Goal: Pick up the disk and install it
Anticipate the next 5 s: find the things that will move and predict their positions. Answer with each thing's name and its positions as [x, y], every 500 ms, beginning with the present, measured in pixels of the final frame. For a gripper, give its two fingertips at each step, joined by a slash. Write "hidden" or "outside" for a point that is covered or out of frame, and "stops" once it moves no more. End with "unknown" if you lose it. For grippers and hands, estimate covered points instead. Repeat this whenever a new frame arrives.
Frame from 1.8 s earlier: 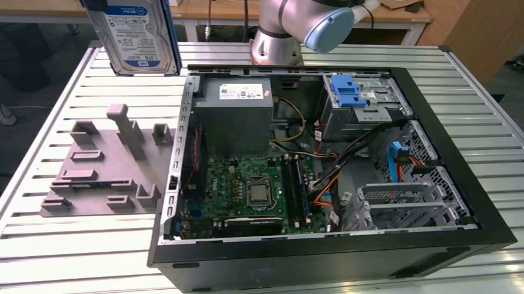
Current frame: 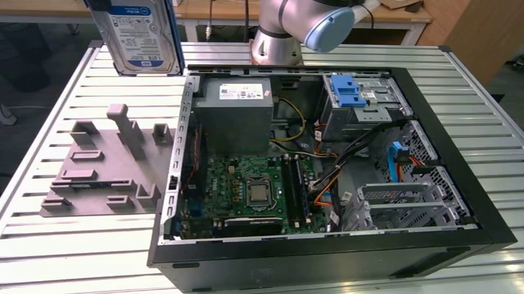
hard disk in blue caddy: [138, 31] [138, 31] [138, 31] [138, 31] [138, 32] [140, 32] [142, 32] [145, 32] [147, 32] stops
black robot gripper: [102, 11]/[106, 6] [102, 11]/[106, 6] [102, 11]/[106, 6] [101, 11]/[106, 6] [101, 11]/[106, 7] [103, 12]/[108, 7] [106, 12]/[111, 7] [109, 12]/[114, 7] [111, 12]/[116, 7] stops

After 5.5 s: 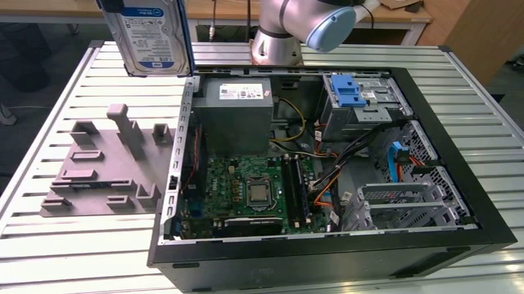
hard disk in blue caddy: [151, 32] [152, 32] [153, 33] [154, 33] [155, 34] [154, 37] [154, 39] [159, 39] stops
black robot gripper: [115, 12]/[120, 7] [116, 13]/[121, 8] [117, 13]/[122, 8] [118, 14]/[123, 9] [119, 15]/[124, 10] [119, 18]/[123, 12] [119, 20]/[124, 15] [124, 20]/[129, 15] stops

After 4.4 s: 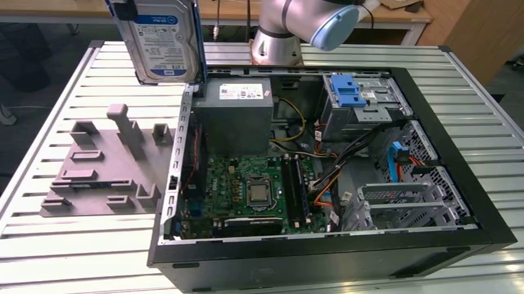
hard disk in blue caddy: [161, 39] [161, 39] [162, 40] [165, 41] [167, 41] [171, 42] [176, 42] [177, 43] [176, 45] [180, 45] [185, 45]
black robot gripper: [127, 20]/[132, 15] [127, 20]/[132, 15] [128, 21]/[133, 15] [131, 22]/[136, 16] [134, 23]/[138, 17] [138, 23]/[142, 17] [144, 23]/[148, 18] [145, 25]/[150, 19] [145, 26]/[149, 20] [150, 26]/[154, 21] [154, 27]/[158, 21]

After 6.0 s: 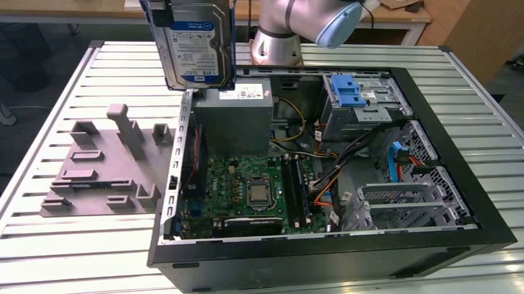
hard disk in blue caddy: [193, 45] [193, 47] [199, 48] [210, 48] [217, 49] [225, 50] stops
black robot gripper: [164, 27]/[167, 21] [163, 29]/[167, 24] [170, 31]/[173, 25] [181, 31]/[183, 25] [189, 33]/[191, 27] [197, 35]/[199, 28] stops

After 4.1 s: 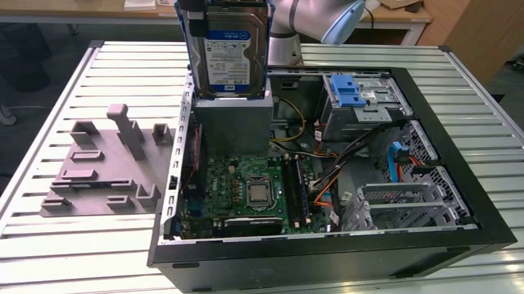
hard disk in blue caddy: [226, 52] [226, 52] [226, 52] [226, 52] [226, 52] [226, 52] [226, 52] [226, 52] [226, 57] [231, 61] [243, 64]
black robot gripper: [199, 37]/[201, 30] [199, 37]/[201, 30] [199, 37]/[201, 30] [199, 37]/[201, 30] [199, 37]/[201, 30] [199, 37]/[201, 30] [199, 37]/[201, 30] [199, 37]/[201, 30] [198, 42]/[200, 36] [203, 47]/[205, 40] [216, 50]/[217, 43]

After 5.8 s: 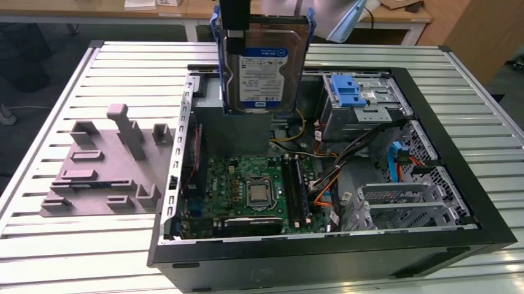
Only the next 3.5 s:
hard disk in blue caddy: [261, 68] [265, 69] [269, 71] [273, 73] [276, 73] [278, 73] [278, 73] [279, 77]
black robot gripper: [236, 54]/[237, 47] [240, 56]/[241, 48] [244, 58]/[245, 50] [248, 60]/[249, 52] [252, 60]/[253, 52] [254, 60]/[255, 52] [254, 60]/[255, 53] [255, 65]/[255, 57]

